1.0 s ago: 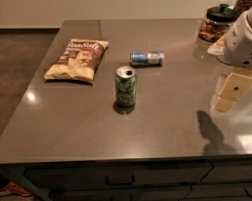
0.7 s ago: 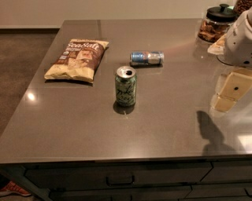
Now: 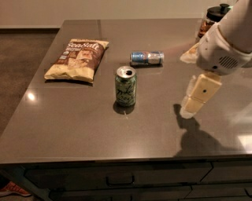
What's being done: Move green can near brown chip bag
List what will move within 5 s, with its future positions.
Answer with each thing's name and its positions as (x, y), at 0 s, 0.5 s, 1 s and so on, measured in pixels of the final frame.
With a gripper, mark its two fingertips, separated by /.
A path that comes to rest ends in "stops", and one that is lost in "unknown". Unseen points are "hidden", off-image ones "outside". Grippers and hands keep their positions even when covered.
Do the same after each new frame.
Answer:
green soda can: (126, 86) (126, 86) (126, 86) (126, 86) (126, 86) (124, 86) (119, 84) (110, 73) (100, 63) (102, 62) (102, 62)
robot gripper: (186, 115)/(182, 59) (160, 110)/(163, 60) (138, 102)/(149, 58) (122, 101)/(137, 60) (112, 100)/(125, 67) (106, 94)/(116, 72) (103, 83)/(109, 72) (95, 70)/(101, 60) (85, 59)/(92, 50) (87, 59)/(93, 50) (88, 59)/(94, 50)

